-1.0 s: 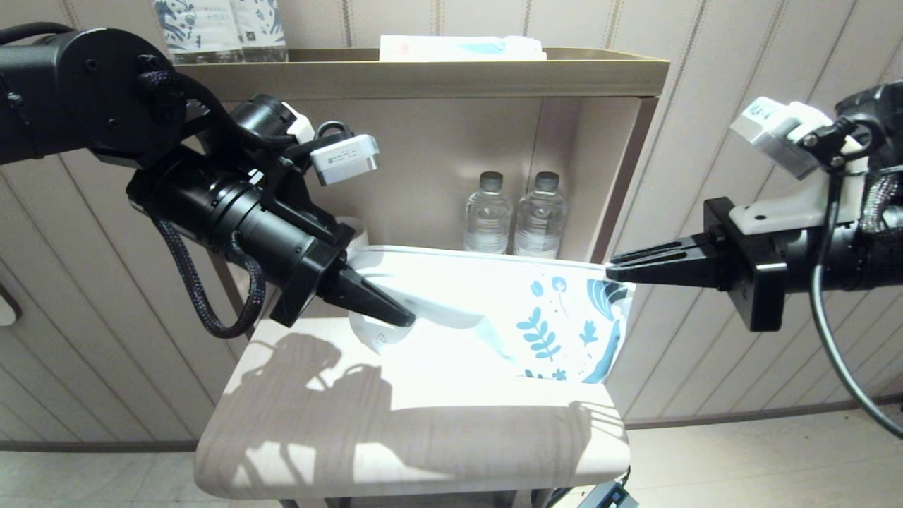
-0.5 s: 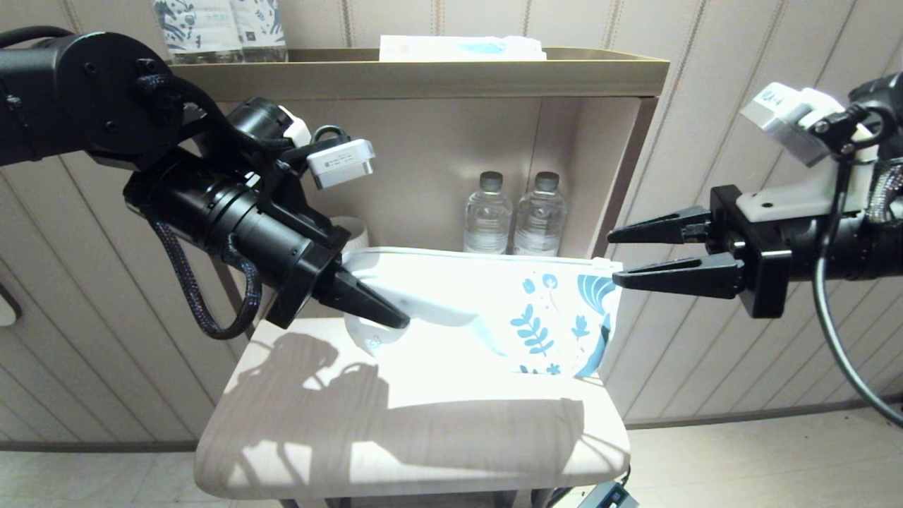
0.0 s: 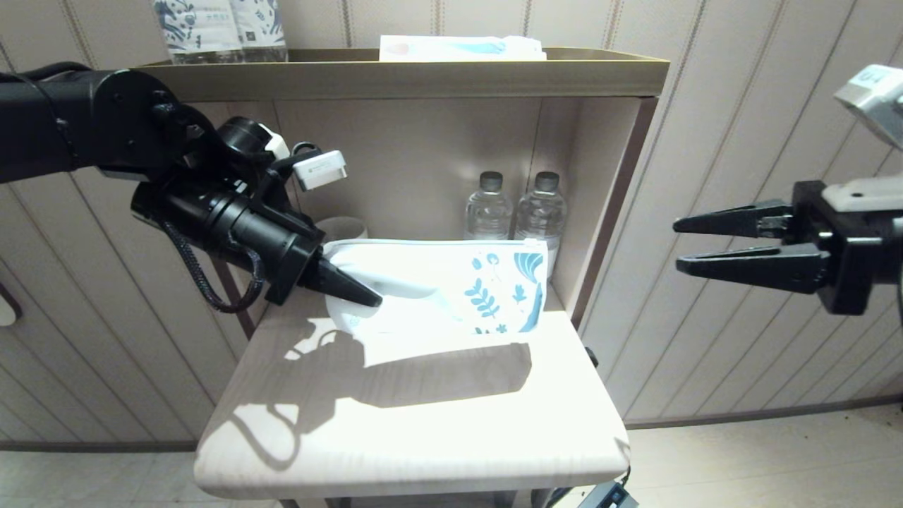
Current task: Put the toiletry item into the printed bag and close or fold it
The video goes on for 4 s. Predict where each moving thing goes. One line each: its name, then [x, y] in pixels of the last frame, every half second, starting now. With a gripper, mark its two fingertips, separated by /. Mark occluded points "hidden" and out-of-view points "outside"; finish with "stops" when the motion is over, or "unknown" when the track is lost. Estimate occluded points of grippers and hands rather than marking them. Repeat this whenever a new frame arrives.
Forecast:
white zip bag with blue leaf print: [437, 289] [419, 285] [414, 296] [410, 317] [408, 331] stops
robot's left gripper: [375, 298]/[375, 299] [370, 294]/[371, 294] [368, 286]/[377, 290] [315, 281]/[331, 294] [212, 333]/[220, 356] [47, 452]/[48, 454] outside outside outside
robot's right gripper: [680, 259]/[678, 223] [779, 247]/[778, 245] [808, 254]/[807, 252] [806, 259]/[804, 257] [830, 288]/[828, 285] outside outside outside outside

